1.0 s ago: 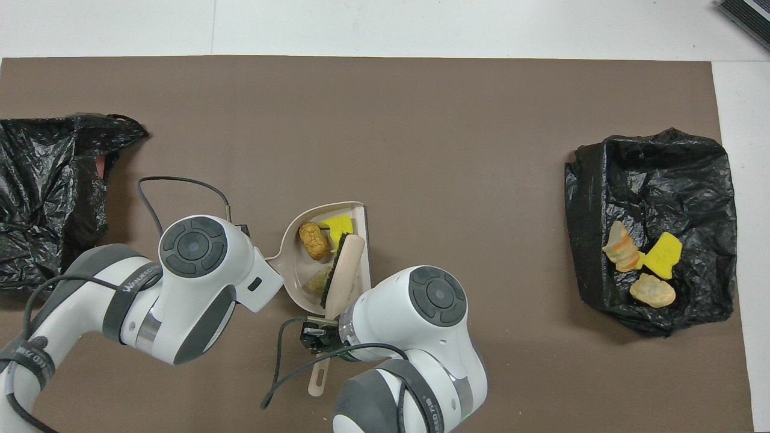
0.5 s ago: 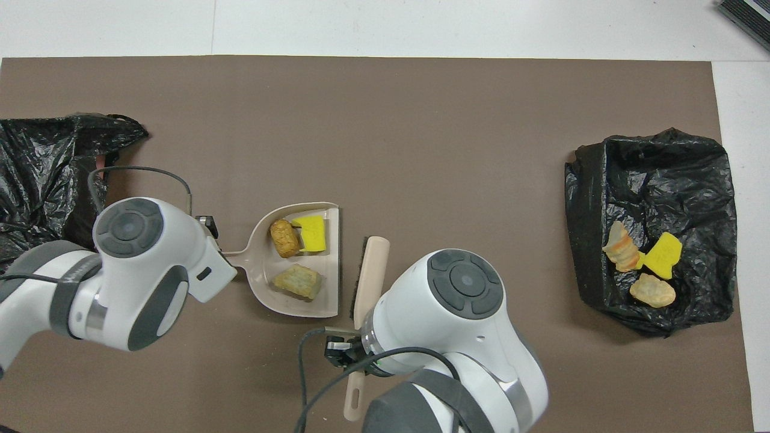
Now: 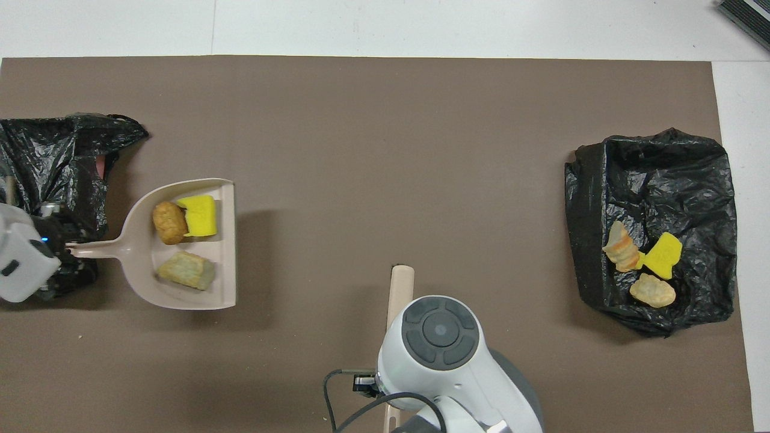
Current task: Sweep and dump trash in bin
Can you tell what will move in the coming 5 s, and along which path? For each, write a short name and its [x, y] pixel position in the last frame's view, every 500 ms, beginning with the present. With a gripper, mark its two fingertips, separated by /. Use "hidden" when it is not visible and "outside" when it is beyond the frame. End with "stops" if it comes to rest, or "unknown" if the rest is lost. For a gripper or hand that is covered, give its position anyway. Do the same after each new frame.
beige dustpan: [166, 245] [42, 224] [6, 219] hidden hidden hidden [93, 171] [209, 159] [316, 152] [353, 164] [364, 169]
beige hand brush: [396, 352] [372, 358] [368, 356] stops
yellow sponge piece: [199, 215] [75, 197] hidden [5, 203] [15, 200] [11, 201] [11, 201] hidden [11, 201] stops
brown nugget: [168, 221] [42, 208] hidden hidden [1, 208] hidden hidden hidden hidden hidden hidden
greenish-tan food chunk: [185, 271] [71, 257] hidden hidden [4, 244] hidden hidden hidden hidden hidden hidden
robot's left gripper: [73, 258]/[73, 241] outside outside outside outside outside outside [191, 217]/[175, 208] [315, 212]/[299, 210] [359, 218]/[344, 218] [370, 221]/[355, 221]
robot's right gripper: [400, 396]/[385, 395] [376, 400]/[363, 399] [370, 391]/[357, 390] [375, 390]/[358, 392] [411, 347]/[364, 347] [511, 259]/[462, 255] [626, 214]/[571, 208] [752, 214]/[686, 214] outside/[704, 220] stops

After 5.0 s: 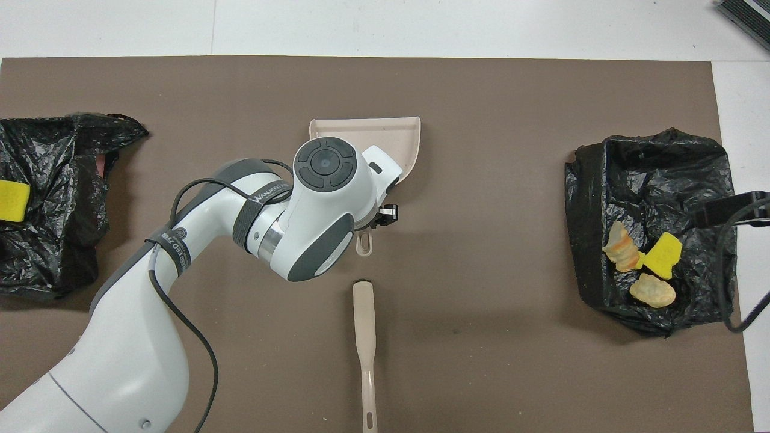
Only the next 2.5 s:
robot's left gripper: [370, 221]/[355, 222] [380, 220]/[337, 221] [295, 199]/[241, 199] [156, 220]/[88, 215] [52, 245]/outside [48, 230]/outside

